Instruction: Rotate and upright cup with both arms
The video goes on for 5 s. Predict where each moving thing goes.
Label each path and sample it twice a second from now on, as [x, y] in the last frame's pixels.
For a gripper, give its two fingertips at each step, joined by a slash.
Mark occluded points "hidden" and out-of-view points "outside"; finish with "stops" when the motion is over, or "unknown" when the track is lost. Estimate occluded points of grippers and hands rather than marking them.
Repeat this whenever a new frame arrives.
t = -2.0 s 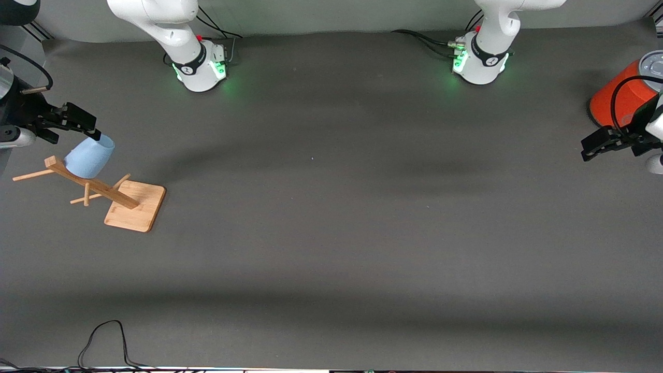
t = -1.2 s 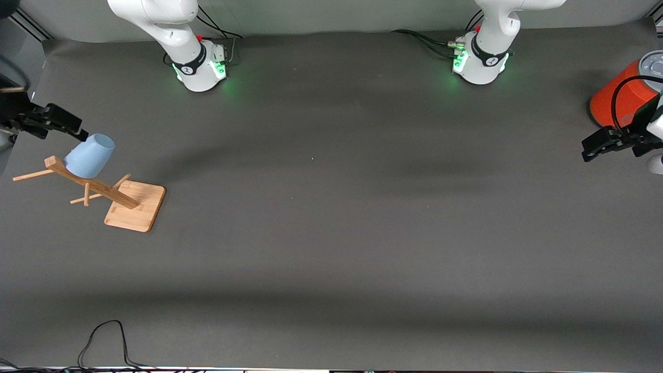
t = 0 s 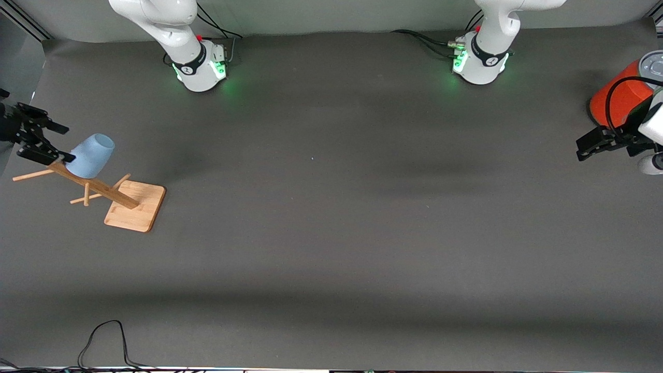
light blue cup: [90, 155] [90, 155] [91, 155] [93, 153] [118, 146] [198, 150] [265, 162] [300, 167] [333, 172] [352, 178] [353, 185]
robot's left gripper: [581, 157]/[628, 153] [581, 157]/[628, 153] [569, 155]/[616, 153] [565, 157]/[611, 154] [562, 157]/[608, 154] [548, 161]/[593, 160] [544, 166]/[589, 166] [537, 178]/[580, 177] [523, 192]/[564, 193] [492, 215]/[530, 219] [477, 218]/[514, 220]
robot's right gripper: [68, 132]/[74, 158] [87, 143]/[92, 168] [94, 147]/[98, 168] [93, 144]/[97, 165] [119, 137]/[125, 160] [197, 142]/[205, 166] [264, 154]/[271, 177] [327, 157]/[334, 178] [349, 165]/[354, 183] [345, 166]/[351, 188] [332, 175]/[340, 199]

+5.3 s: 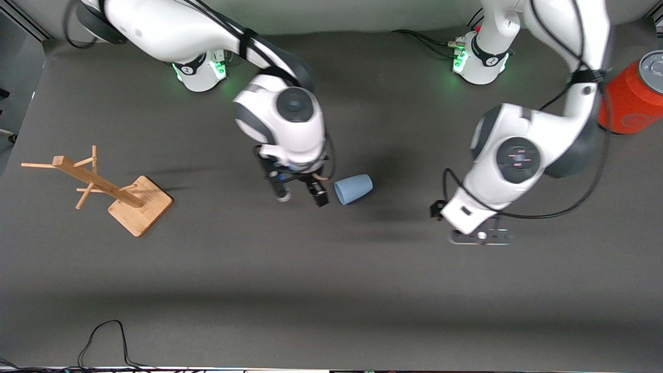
light blue cup: [353, 189] [359, 199] [364, 209] [371, 214] [379, 219] [386, 223] [380, 224] hidden [345, 231] [344, 223] [344, 221]
robot's left gripper: [441, 217]/[476, 218] [376, 207]/[408, 203] [350, 206]/[379, 201] [352, 228]/[378, 225] [360, 228]/[383, 230] [380, 229]/[389, 232] [380, 229]/[383, 230] [367, 236]/[369, 236] [351, 228]/[353, 228] [355, 222]/[357, 221] [355, 218]/[381, 215]
robot's right gripper: [305, 176]/[319, 202] [227, 174]/[250, 199] [116, 168]/[145, 183] [50, 158]/[86, 162] [51, 158]/[90, 161] [56, 159]/[95, 161] [56, 159]/[96, 162] [42, 151]/[83, 154] [47, 150]/[87, 152] [60, 162]/[98, 162] [66, 162]/[103, 161]

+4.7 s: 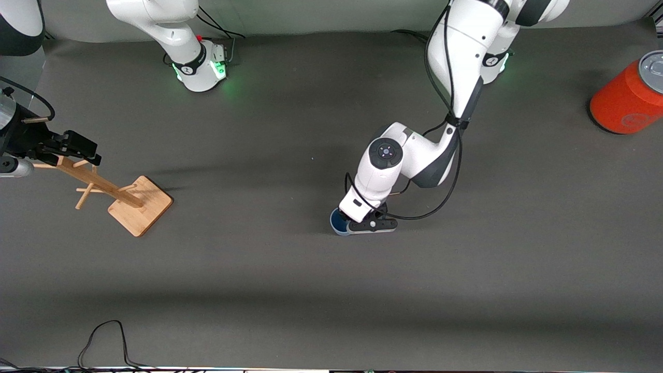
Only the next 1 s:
robot's left gripper: [351, 222]/[361, 221] [379, 216]/[412, 212] [488, 203]/[527, 193]

